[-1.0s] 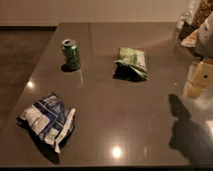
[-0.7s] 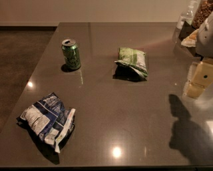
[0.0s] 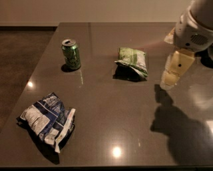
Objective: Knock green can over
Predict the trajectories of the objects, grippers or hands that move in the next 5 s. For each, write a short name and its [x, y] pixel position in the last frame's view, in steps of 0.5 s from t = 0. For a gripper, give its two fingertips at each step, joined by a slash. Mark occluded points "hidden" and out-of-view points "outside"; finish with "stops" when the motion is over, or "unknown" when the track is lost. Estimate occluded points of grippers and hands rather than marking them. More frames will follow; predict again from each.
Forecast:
green soda can: [71, 54] [71, 54] [71, 54] [71, 54] [71, 54] [71, 54] [71, 54] [72, 54] [73, 53] [78, 52] [84, 52]
robot gripper: [164, 88]/[165, 40] [140, 79]/[149, 37] [117, 70]/[129, 33] [97, 65]/[110, 32] [80, 64]/[94, 33] [69, 65]/[83, 35] [59, 64]/[74, 37] [59, 60]/[69, 41] [62, 53]/[67, 44] [67, 53]/[73, 44] [73, 52]/[78, 43]

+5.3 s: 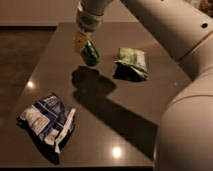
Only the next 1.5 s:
green soda can: [88, 51] [96, 59] [102, 65] [101, 68]
robot gripper: [77, 52]/[82, 43] [85, 61]/[90, 52] [91, 69]/[95, 59] [91, 74]/[95, 61]

